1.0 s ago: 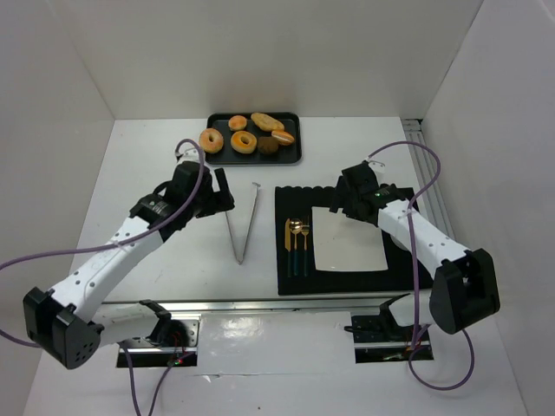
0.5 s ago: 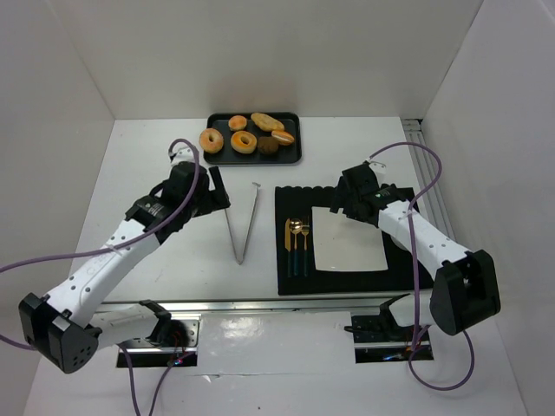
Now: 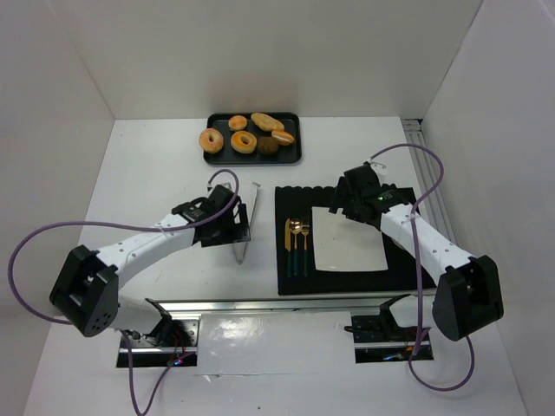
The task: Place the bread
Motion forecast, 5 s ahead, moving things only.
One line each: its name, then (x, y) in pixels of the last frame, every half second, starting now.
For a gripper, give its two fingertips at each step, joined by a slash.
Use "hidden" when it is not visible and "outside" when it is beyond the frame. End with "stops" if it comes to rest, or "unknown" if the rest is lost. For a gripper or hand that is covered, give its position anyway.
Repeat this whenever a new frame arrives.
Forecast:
metal tongs: (240, 222) (240, 222) (241, 219) (234, 212) (210, 152) (205, 144) (206, 144) (209, 137) (259, 178) (318, 223) (325, 217)
pale golden bagel: (211, 140) (211, 140) (211, 140) (211, 140) (211, 140) (211, 140) (212, 139) (220, 125) (283, 170) (352, 227) (359, 238)
robot's left gripper: (220, 242)/(247, 238) (231, 244)/(257, 242) (233, 231)/(252, 228) (230, 222)/(236, 222) (204, 157)/(218, 153) (196, 154)/(209, 148) (197, 156)/(210, 151) (198, 148)/(206, 144) (259, 184)/(268, 185) (313, 231)/(320, 234) (314, 223)/(329, 229)
robot's right gripper: (336, 208)/(365, 217) (335, 210)/(363, 219) (334, 210)/(363, 218) (334, 210)/(362, 219) (333, 210)/(361, 218) (331, 210)/(359, 218) (333, 212)/(361, 220) (336, 209)/(364, 217) (367, 169)/(398, 184) (398, 162)/(429, 182) (401, 165)/(433, 185)

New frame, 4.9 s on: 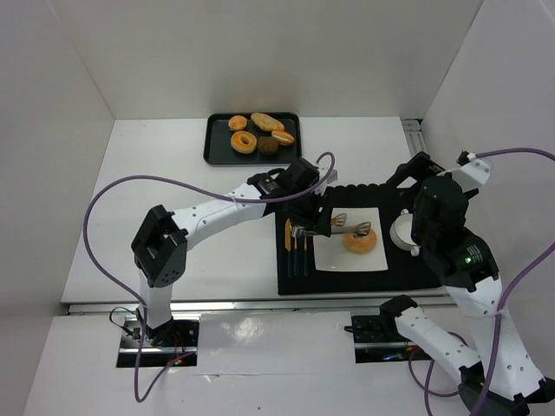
metal tongs: (332, 227) (284, 161) (264, 146) (262, 147) (257, 148) (272, 183) (299, 232) (299, 208) (305, 177) (317, 156) (320, 163)
dark brown croissant: (268, 146) hidden (268, 146) (268, 145) (264, 139) (286, 171) (324, 222) (330, 235) (333, 243) stops
robot's left gripper: (315, 229)/(330, 235) (275, 170)/(290, 171) (250, 150)/(267, 148) (248, 156)/(266, 154) (253, 161)/(265, 160) (255, 168)/(269, 169) (285, 235)/(296, 241) (289, 227)/(306, 237) (289, 171)/(306, 177) (298, 158)/(319, 162) (290, 115)/(315, 122)
robot's right gripper: (401, 165)/(432, 185) (399, 165)/(431, 184) (388, 163)/(421, 180) (385, 164)/(418, 180) (383, 165)/(416, 180) (382, 166)/(414, 181) (383, 166)/(415, 181) (382, 166)/(415, 181) (380, 166)/(412, 181) (377, 166)/(408, 182) (372, 170)/(402, 186)

